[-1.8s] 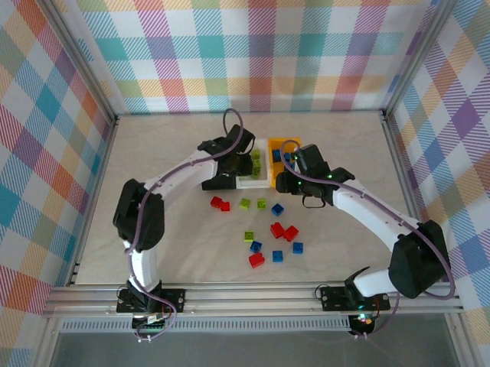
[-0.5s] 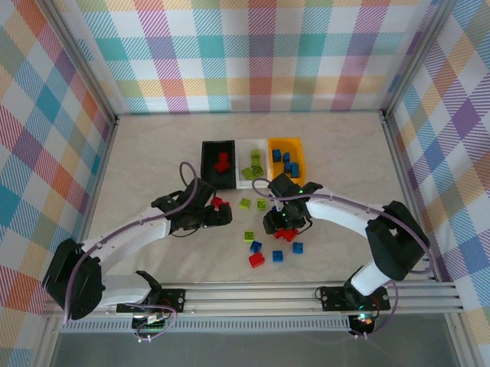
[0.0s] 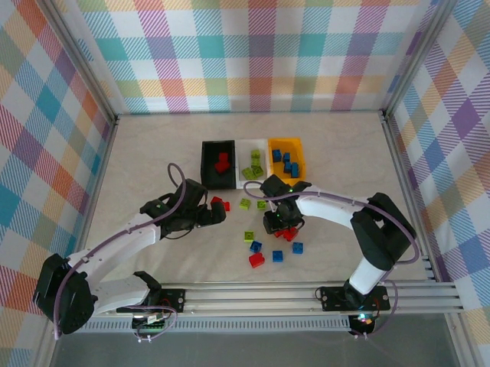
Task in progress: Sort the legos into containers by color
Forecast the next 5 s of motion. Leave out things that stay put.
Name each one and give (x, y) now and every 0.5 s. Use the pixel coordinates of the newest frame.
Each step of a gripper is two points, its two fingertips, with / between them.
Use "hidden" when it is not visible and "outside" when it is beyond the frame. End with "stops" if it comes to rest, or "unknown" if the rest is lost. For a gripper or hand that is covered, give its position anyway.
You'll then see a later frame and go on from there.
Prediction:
red lego brick: (279, 231) (265, 216) (220, 171) stops
blue lego brick: hidden hidden (277, 209) (277, 209) (277, 209) (277, 209) (278, 207) (279, 204) (281, 194) (283, 184) (285, 174)
robot's left gripper: (193, 219)/(219, 213) (185, 221)/(212, 214) (179, 228)/(206, 221) (178, 228)/(205, 221) (179, 228)/(205, 220) (179, 228)/(205, 220) (179, 229)/(206, 220) (181, 229)/(207, 221) (186, 229)/(211, 222) (197, 229)/(223, 225) (238, 247)/(260, 259)
robot's right gripper: (270, 229)/(282, 226) (260, 214)/(268, 212) (217, 167)/(225, 165) (217, 167)/(232, 163) (264, 212)/(283, 208) (269, 208)/(286, 205) (271, 208)/(282, 206) (273, 200)/(282, 198) (281, 158)/(291, 158) (279, 174)/(297, 175) (284, 195)/(302, 196)

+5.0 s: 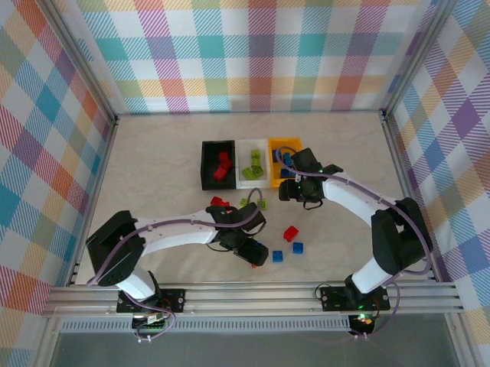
red lego brick: (256, 260) (255, 261) hidden (240, 250) (239, 250) hidden hidden hidden hidden (214, 164) (214, 164)
robot's left gripper: (238, 247)/(260, 259) (249, 255)/(260, 264) (249, 251)/(256, 257) (237, 238)/(247, 243) (230, 242)/(247, 250) (234, 247)/(242, 251) (221, 215)/(229, 217) (209, 166)/(217, 165) (209, 156)/(230, 155) (201, 182)/(228, 177) (187, 214)/(213, 206)
robot's right gripper: (284, 195)/(302, 196) (288, 189)/(306, 191) (289, 189)/(307, 191) (288, 189)/(306, 191) (288, 189)/(306, 191) (288, 189)/(307, 191) (288, 188)/(306, 190) (287, 187)/(305, 190) (285, 195)/(303, 197) (260, 204)/(277, 203) (255, 205)/(267, 203)

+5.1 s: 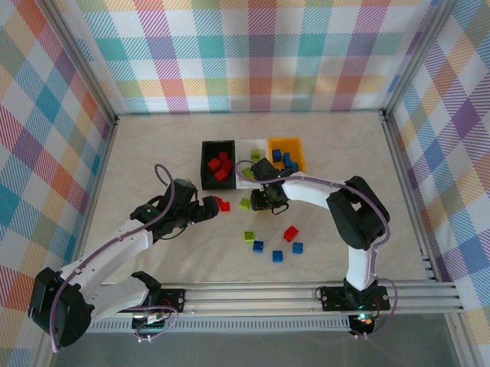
red lego brick: (291, 233) (291, 233) (291, 233) (291, 233) (291, 233) (289, 235) hidden hidden hidden (214, 161) (214, 161)
robot's left gripper: (187, 214)/(212, 206) (187, 215)/(213, 207) (188, 218)/(213, 211) (188, 219)/(214, 211) (188, 224)/(213, 216) (187, 226)/(212, 218) (186, 226)/(211, 218) (183, 231)/(209, 223) (184, 231)/(209, 223) (196, 227)/(220, 222) (229, 228)/(249, 230)
robot's right gripper: (256, 205)/(266, 204) (251, 181)/(259, 180) (243, 161)/(260, 159) (270, 203)/(289, 202) (282, 231)/(302, 230) (280, 236)/(296, 235) (271, 219)/(283, 217) (223, 164)/(235, 163) (216, 161)/(232, 158) (243, 179)/(261, 176) (275, 202)/(293, 202)

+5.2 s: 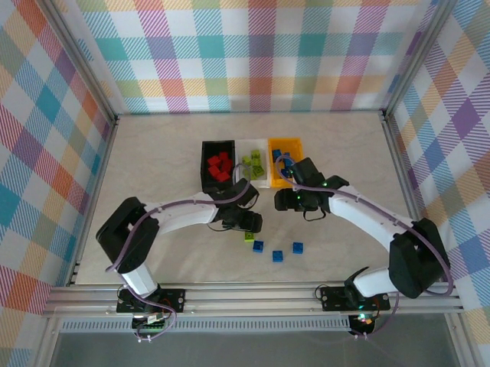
green lego brick: (249, 236) (246, 239) (241, 238) hidden hidden hidden (256, 164) stops
blue lego brick: (298, 248) (298, 248) (298, 248) (298, 248) (298, 248) (298, 248) (298, 248) (297, 246) (296, 242) hidden (278, 162)
robot's left gripper: (239, 225)/(256, 227) (239, 233)/(252, 236) (239, 233)/(247, 235) (241, 170)/(249, 170) (247, 159)/(261, 159) (241, 169)/(268, 170) (202, 213)/(230, 212) (189, 227)/(216, 222) stops
robot's right gripper: (279, 203)/(297, 203) (284, 202)/(302, 203) (284, 202)/(302, 202) (284, 202)/(302, 203) (285, 207)/(304, 208) (290, 223)/(309, 224) (289, 247)/(307, 247) (291, 247)/(302, 247) (284, 211)/(292, 211) (280, 155)/(288, 156) (275, 160)/(292, 162)

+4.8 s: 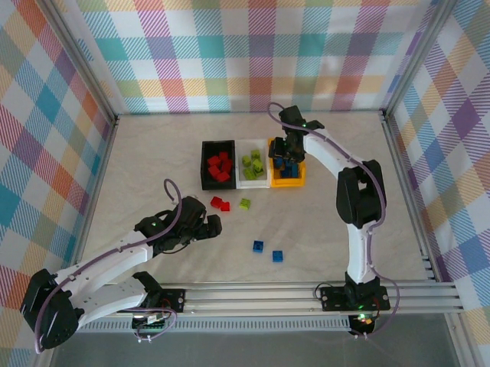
blue lego brick: (258, 246) (258, 246) (258, 246) hidden hidden hidden hidden (286, 171) (286, 171) hidden (286, 171)
robot's right gripper: (274, 155)/(289, 157) (262, 203)/(281, 201) (249, 251)/(266, 242) (254, 247)/(263, 242) (271, 186)/(280, 186) (275, 158)/(290, 161) (275, 178)/(294, 180) (269, 259)/(288, 252) (271, 260)/(284, 256) (270, 244)/(278, 241) (278, 161)/(286, 162)

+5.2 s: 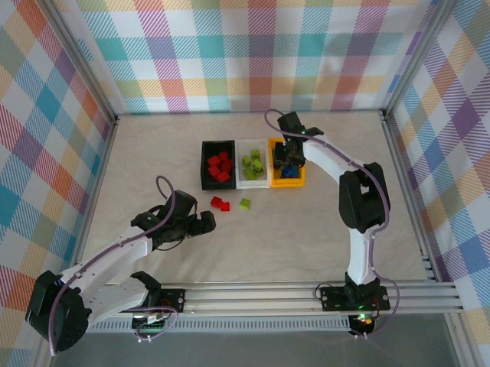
small red lego brick: (225, 206) (225, 206) (225, 206) (224, 209) (223, 213) (222, 217) (221, 218) (221, 218) (221, 218) (220, 216) (219, 214)
robot's left gripper: (183, 229)/(209, 222) (194, 218)/(217, 212) (208, 201)/(229, 196) (210, 205)/(224, 202) (199, 211)/(218, 208) (201, 208)/(212, 206) (201, 199)/(209, 197) (218, 159)/(226, 157) (209, 171)/(229, 168) (200, 217)/(222, 215) (213, 218)/(226, 217)
robot's right gripper: (279, 158)/(288, 159) (270, 158)/(288, 160) (273, 174)/(291, 175) (273, 172)/(291, 173) (273, 172)/(291, 173) (274, 172)/(292, 173) (273, 172)/(291, 174) (274, 177)/(292, 179) (271, 186)/(288, 188) (269, 198)/(284, 199) (270, 197)/(285, 197)

